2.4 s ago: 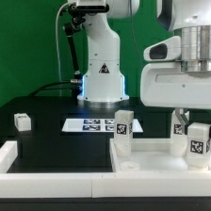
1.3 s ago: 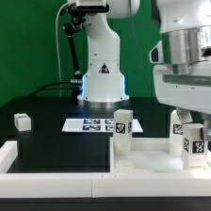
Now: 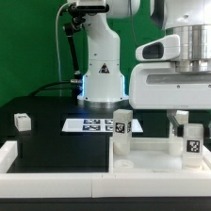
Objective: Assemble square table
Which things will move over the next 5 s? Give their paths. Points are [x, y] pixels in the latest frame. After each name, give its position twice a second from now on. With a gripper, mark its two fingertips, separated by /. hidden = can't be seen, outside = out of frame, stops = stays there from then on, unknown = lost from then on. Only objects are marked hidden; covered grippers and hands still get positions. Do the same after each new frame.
white table leg: [193, 147] [196, 148] [199, 148] stops
gripper: [182, 136]/[207, 136] [191, 135]/[207, 138] [193, 134]/[199, 139] [187, 133]/outside [179, 136]/outside [183, 138]/outside [191, 137]/[209, 140] [192, 136]/[201, 140] [194, 136]/[200, 141] [185, 133]/outside [183, 133]/outside

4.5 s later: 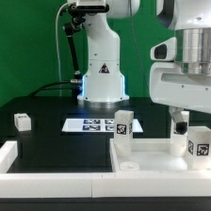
gripper: [185, 133]/outside [183, 133]/outside [185, 133]/outside [190, 133]/[207, 136] [193, 133]/[199, 137] [194, 132]/[193, 137] [194, 131]/[190, 139] [185, 114]/[182, 121] [185, 117]/[183, 125] [159, 105]/[164, 108] [151, 108]/[169, 110]

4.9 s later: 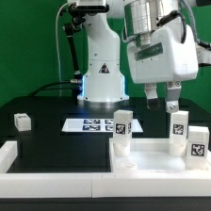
gripper: [156, 108]/[170, 111] [107, 103]/[134, 102] [99, 104]/[135, 102] [64, 106]/[100, 105] [57, 107]/[91, 105] [25, 107]/[58, 107] [18, 115]/[48, 108] [19, 116]/[48, 109] [18, 119]/[46, 115] [11, 119]/[38, 114] [10, 120]/[36, 116]

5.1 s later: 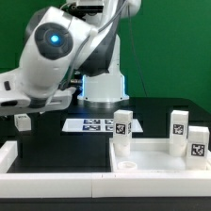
white table leg: [22, 122] [23, 122] [24, 121] [27, 121] [28, 118] [31, 107] [34, 97] [54, 82] [65, 88] [86, 76] [95, 80]
gripper: [7, 118]/[33, 115] [6, 119]/[32, 116] [16, 120]/[41, 119] [22, 120]/[36, 119] [23, 120]/[35, 119] [22, 96]/[34, 96] [20, 96]/[33, 96] [45, 76]/[58, 77] [65, 78]/[79, 79] [78, 59]/[94, 62] [82, 65]/[97, 67]

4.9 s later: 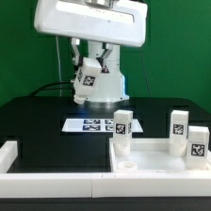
white table leg: [87, 80] [116, 80] [112, 86] [126, 84] [115, 94] [111, 95] [124, 112] [131, 122] [122, 118] [124, 122] [127, 127]
gripper: [79, 63]/[94, 64] [118, 58]/[135, 60] [105, 68]/[122, 69] [118, 67]/[135, 66] [108, 76]/[125, 77] [104, 74]/[122, 74] [117, 93]/[135, 94] [125, 103]/[142, 105] [117, 100]/[135, 102] [111, 95]/[129, 97] [122, 108]/[140, 109]

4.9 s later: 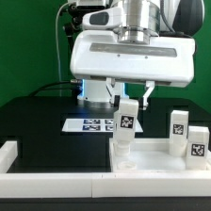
white table leg: [197, 149] [197, 149] [196, 149] [193, 149] stops
white table leg: [127, 125] [128, 133] [129, 140] [127, 144] [125, 146] [122, 146] [121, 146] [121, 146] [121, 146] [121, 146] [124, 146]
gripper: [120, 106]/[138, 108] [124, 116]/[142, 118] [123, 120]/[141, 123] [122, 124]/[140, 126] [112, 124]/[149, 129] [111, 124]/[150, 129] [111, 124]/[150, 129] [99, 118]/[138, 119] [100, 118]/[140, 119] [107, 130]/[146, 131] [114, 131]/[138, 131]

